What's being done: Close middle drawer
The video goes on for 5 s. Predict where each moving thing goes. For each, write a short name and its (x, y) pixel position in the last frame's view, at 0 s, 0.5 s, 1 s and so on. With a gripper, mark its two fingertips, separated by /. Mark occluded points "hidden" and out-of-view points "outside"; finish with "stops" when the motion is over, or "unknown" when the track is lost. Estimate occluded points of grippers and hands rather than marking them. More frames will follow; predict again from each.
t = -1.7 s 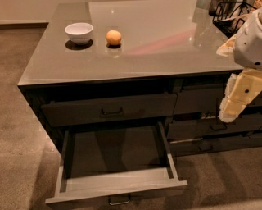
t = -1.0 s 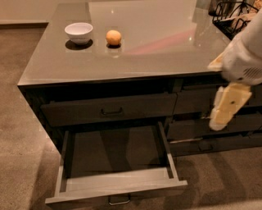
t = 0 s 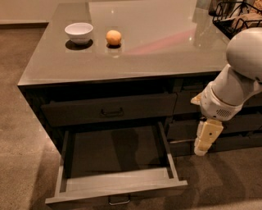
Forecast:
robot gripper with yellow fingers: (199, 154)/(191, 101) (191, 162)/(184, 112) (183, 169)/(175, 121) (176, 175)/(166, 129) (170, 181)/(158, 137) (165, 191)/(151, 147) (162, 198)/(149, 155) (160, 201)/(149, 158) (158, 203)/(148, 160) (151, 196)/(145, 167) (147, 194)/(142, 168)

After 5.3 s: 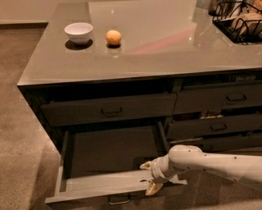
dark gray drawer with metal handle: (116, 161) (116, 154) (116, 147) (115, 142) (115, 138) stops
robot gripper with yellow fingers: (146, 194)/(140, 167) (142, 186)/(138, 166) (139, 178)/(136, 157) (140, 176)/(136, 146) (146, 184)/(140, 141) (148, 194)/(142, 161) (145, 198)/(141, 184) (141, 199)/(140, 196) (139, 199)/(138, 195) (139, 190)/(138, 187) (139, 182)/(138, 179)

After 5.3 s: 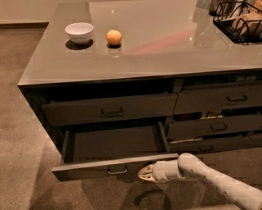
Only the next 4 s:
dark gray drawer with metal handle: (115, 138) (115, 134) (115, 126) (114, 119) (113, 115) stops
robot gripper with yellow fingers: (139, 176)/(138, 174) (137, 169)/(136, 167) (135, 162)/(135, 160) (134, 148)/(134, 146) (135, 144)/(134, 141) stops

